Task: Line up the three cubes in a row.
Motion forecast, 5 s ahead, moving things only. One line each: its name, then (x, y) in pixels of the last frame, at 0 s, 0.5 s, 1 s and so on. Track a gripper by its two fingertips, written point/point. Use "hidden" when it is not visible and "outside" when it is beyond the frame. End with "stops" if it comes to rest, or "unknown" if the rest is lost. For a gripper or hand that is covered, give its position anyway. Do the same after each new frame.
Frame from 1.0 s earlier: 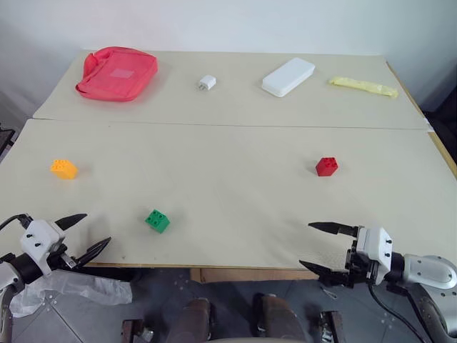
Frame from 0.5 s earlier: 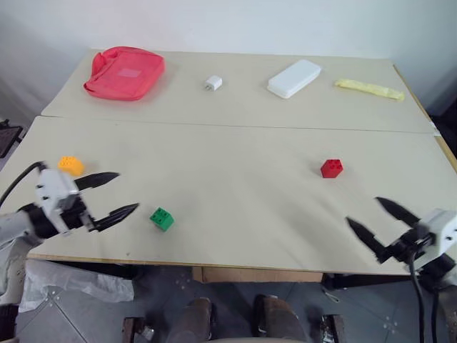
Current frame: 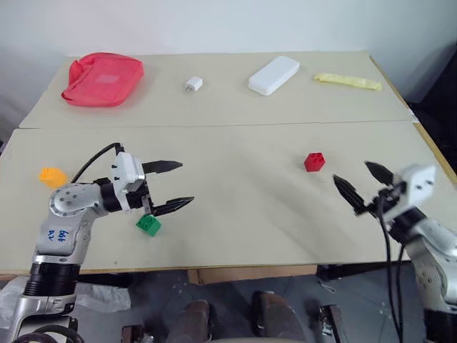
red toy block: (314, 162) (299, 172) (273, 183) (254, 199) (253, 204) (255, 204) (255, 204) (254, 204) (256, 204) (258, 204) (261, 204)
green toy block: (149, 225) (153, 223) (153, 223) (152, 224) (150, 224) (154, 222) (154, 223) (152, 224) (163, 220) (188, 212) (213, 203)
yellow toy block: (53, 177) (58, 173) (57, 173) (56, 174) (54, 174) (59, 172) (57, 172) (56, 174) (59, 172) (63, 170) (67, 168)
left gripper: (183, 164)/(194, 198) (183, 165)/(195, 198) (182, 168)/(195, 201) (181, 172)/(193, 206) (174, 178)/(190, 211) (81, 227)/(107, 248) (79, 240)/(106, 263) (137, 221)/(161, 236) (157, 216)/(173, 225) (184, 205)/(194, 218) (212, 195)/(216, 212)
right gripper: (365, 161)/(333, 174) (322, 165)/(299, 180) (282, 175)/(270, 192) (249, 189)/(247, 208) (245, 194)/(246, 217) (254, 195)/(258, 232) (261, 197)/(265, 241) (276, 196)/(277, 239) (282, 198)/(279, 240) (294, 199)/(289, 241) (307, 200)/(299, 241)

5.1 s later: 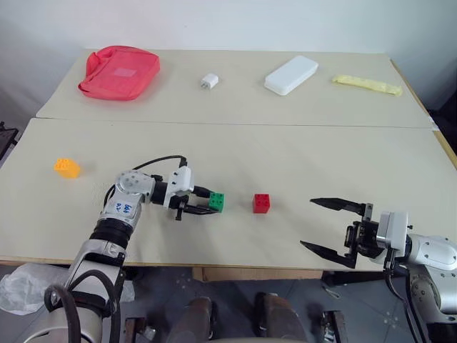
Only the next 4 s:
yellow toy block: (67, 168) (63, 169) (54, 173) (64, 167) (60, 169) (57, 173) (80, 181) (170, 199) (169, 199)
left gripper: (216, 194)/(218, 211) (208, 191)/(209, 215) (132, 195)/(148, 222) (12, 249)/(52, 240) (24, 201)/(60, 195) (43, 173)/(74, 169) (74, 179)/(94, 183) (171, 190)/(178, 208) (171, 189)/(177, 209)
right gripper: (309, 200)/(300, 242) (303, 197)/(294, 238) (271, 187)/(266, 231) (249, 183)/(247, 230) (252, 182)/(248, 227) (255, 183)/(249, 226) (266, 186)/(258, 227) (282, 194)/(272, 234) (291, 197)/(280, 237)

